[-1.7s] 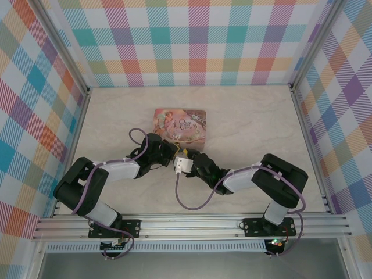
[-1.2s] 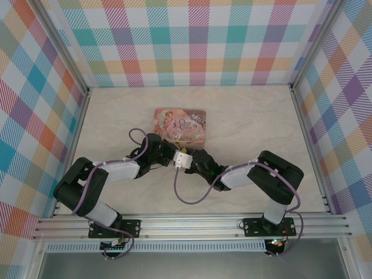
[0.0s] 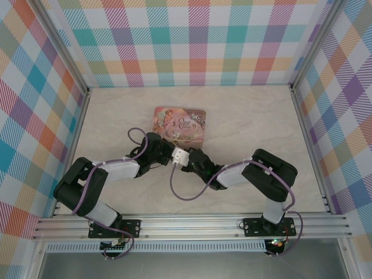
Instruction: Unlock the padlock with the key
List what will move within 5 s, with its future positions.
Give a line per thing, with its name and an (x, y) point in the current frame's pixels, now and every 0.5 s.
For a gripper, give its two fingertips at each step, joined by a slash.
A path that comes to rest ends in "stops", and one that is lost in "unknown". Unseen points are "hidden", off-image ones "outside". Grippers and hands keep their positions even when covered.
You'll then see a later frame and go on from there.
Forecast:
pink illustrated tin box: (179, 128) (179, 128) (179, 127) (179, 127) (181, 126) (183, 127) (184, 129) (183, 132) (182, 133) (181, 135) (180, 136)
small blue padlock: hidden hidden hidden hidden (184, 146) (188, 147) (193, 149) (194, 151) (190, 152) stops
robot's left gripper: (177, 148)/(177, 148) (177, 149)/(177, 148) (171, 151)/(176, 144) (147, 142)/(157, 130) (145, 138)/(157, 126) (157, 132)/(163, 127) (160, 140)/(166, 136) (160, 146)/(166, 140) (160, 148)/(167, 142) (161, 152)/(168, 146) (153, 151)/(164, 144)
robot's right gripper: (182, 151)/(182, 150) (182, 151)/(182, 151) (183, 151)/(183, 151) (184, 152)/(184, 152) (187, 151)/(188, 151) (191, 152)/(191, 152) (198, 156)/(198, 156) (199, 157)/(199, 157) (200, 158)/(206, 156) (194, 155)/(202, 152) (191, 152)/(198, 149)

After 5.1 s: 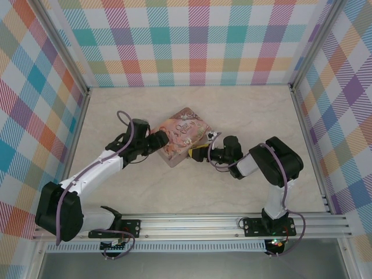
pink illustrated tin box: (180, 137) (180, 136) (180, 136) (181, 136) (181, 136) (180, 136) (179, 137) (176, 137) (175, 137) (173, 137) (169, 136)
small blue padlock: (190, 152) (190, 152) (190, 152) (192, 154) (192, 156) (193, 156) (193, 154) (194, 152) (196, 143) (204, 144) (215, 158)
small silver key: (188, 158) (189, 158) (189, 158) (191, 160) (191, 162) (192, 162) (192, 160) (193, 157) (194, 149) (202, 150) (215, 164)
robot's left gripper: (156, 145)/(166, 139) (174, 139)/(183, 134) (176, 141)/(185, 137) (176, 141)/(184, 137) (175, 141)/(184, 136) (175, 141)/(183, 137) (175, 144)/(184, 139) (176, 145)/(185, 140) (176, 145)/(185, 140) (172, 145)/(182, 140) (162, 140)/(174, 133)
robot's right gripper: (190, 150)/(197, 148) (188, 152)/(194, 150) (188, 151)/(192, 150) (191, 152)/(194, 151) (193, 153)/(193, 152) (194, 152)/(194, 152) (196, 150)/(196, 150) (197, 147)/(197, 147) (199, 138)/(199, 138) (206, 138)/(206, 138) (217, 152)/(218, 152)

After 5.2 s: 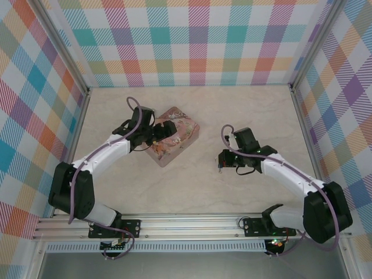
small blue padlock: (219, 165) (217, 168) (216, 171) stops
small silver key: (220, 171) (219, 174) (217, 177) stops
robot's left gripper: (159, 136)/(173, 130) (146, 132)/(163, 126) (140, 135)/(158, 129) (122, 129)/(143, 122) (100, 137)/(123, 128) (99, 149)/(121, 140) (98, 151)/(119, 143) (100, 149)/(121, 142) (104, 146)/(126, 140) (114, 139)/(135, 137) (120, 134)/(140, 133)
robot's right gripper: (219, 160)/(219, 160) (215, 168)/(215, 168) (212, 169)/(214, 169) (214, 154)/(225, 152) (239, 137)/(260, 138) (251, 145)/(272, 148) (247, 138)/(267, 139) (246, 134)/(266, 134) stops

